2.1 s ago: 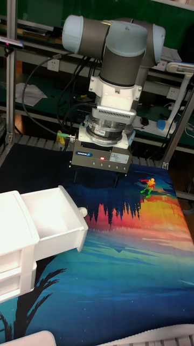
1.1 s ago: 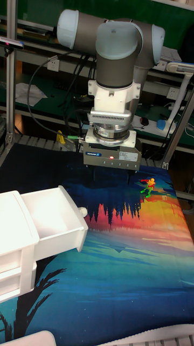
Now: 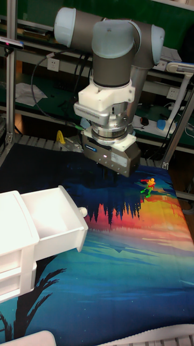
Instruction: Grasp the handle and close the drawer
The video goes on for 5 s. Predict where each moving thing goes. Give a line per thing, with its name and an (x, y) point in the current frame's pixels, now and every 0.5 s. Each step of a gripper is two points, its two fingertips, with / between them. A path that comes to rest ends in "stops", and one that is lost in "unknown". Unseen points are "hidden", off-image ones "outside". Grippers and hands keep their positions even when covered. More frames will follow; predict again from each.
black two-finger gripper: (105, 178)/(115, 183) (86, 181)/(89, 183) (80, 191)/(84, 192) (77, 195)/(81, 197) (77, 202)/(81, 203) (82, 208)/(86, 210) (90, 212)/(95, 214) (99, 216)/(103, 218) (107, 218)/(111, 219) (112, 219)/(116, 221) (116, 221)/(120, 223)

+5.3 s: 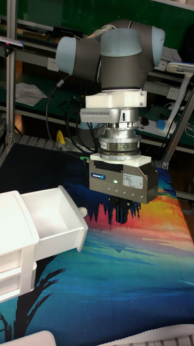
black two-finger gripper: (118, 223)/(123, 224) (108, 220)/(114, 222) (98, 216)/(107, 221) (105, 220)/(113, 224) (116, 222)/(122, 224) (106, 210)/(116, 212) (108, 193)/(116, 194) (116, 172)/(121, 173) (104, 178)/(118, 184) (89, 188)/(109, 199) (74, 198)/(100, 213)

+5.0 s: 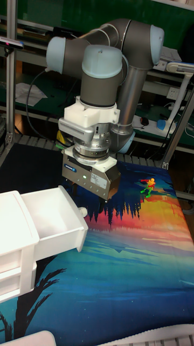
white plastic drawer with knob: (53, 223) (52, 222) (51, 222) (50, 222) (50, 222) (50, 222) (50, 223) (49, 223) (48, 223) (44, 222) (39, 222)
black two-finger gripper: (74, 198)/(100, 213) (71, 202)/(98, 218) (70, 204)/(97, 220) (69, 204)/(96, 219) (72, 205)/(90, 216) (74, 207)/(86, 215) (74, 210)/(83, 216) (75, 211)/(83, 217) (73, 210)/(81, 216) (68, 209)/(76, 215) (61, 209)/(70, 214)

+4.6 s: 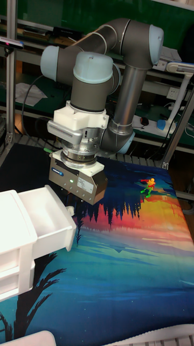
white plastic drawer with knob: (43, 222) (38, 223) (37, 222) (38, 221) (38, 220) (38, 219) (39, 219) stops
black two-finger gripper: (67, 209)/(75, 215) (60, 209)/(69, 214) (59, 208)/(68, 214) (60, 208)/(68, 213) (60, 207)/(69, 213) (61, 206)/(69, 212) (62, 205)/(70, 211) (65, 203)/(72, 208) (65, 204)/(76, 210) (66, 205)/(80, 212) (67, 206)/(83, 214)

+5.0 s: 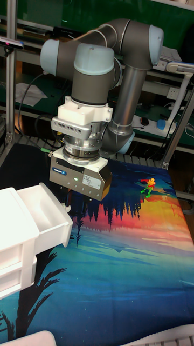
black two-finger gripper: (67, 206)/(83, 214) (70, 206)/(86, 213) (72, 206)/(88, 213) (70, 204)/(88, 211) (67, 201)/(89, 209) (65, 199)/(88, 208) (61, 199)/(83, 211) (59, 203)/(81, 215) (56, 207)/(78, 219) (57, 209)/(78, 221) (58, 211)/(79, 223)

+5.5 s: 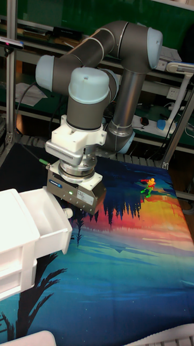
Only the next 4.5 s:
white plastic drawer with knob: (41, 223) (41, 225) (40, 227) (40, 229) (40, 229) (40, 229) (38, 233) stops
white plastic cabinet: (15, 243) (15, 244) (14, 246) (14, 247) (14, 247) (14, 247) (13, 250) stops
black two-finger gripper: (59, 213)/(80, 224) (59, 215)/(81, 226) (59, 217)/(81, 227) (59, 219)/(82, 229) (61, 219)/(83, 231) (63, 219)/(84, 233) (60, 223)/(81, 239) (58, 223)/(78, 238) (55, 223)/(76, 238) (53, 223)/(73, 238)

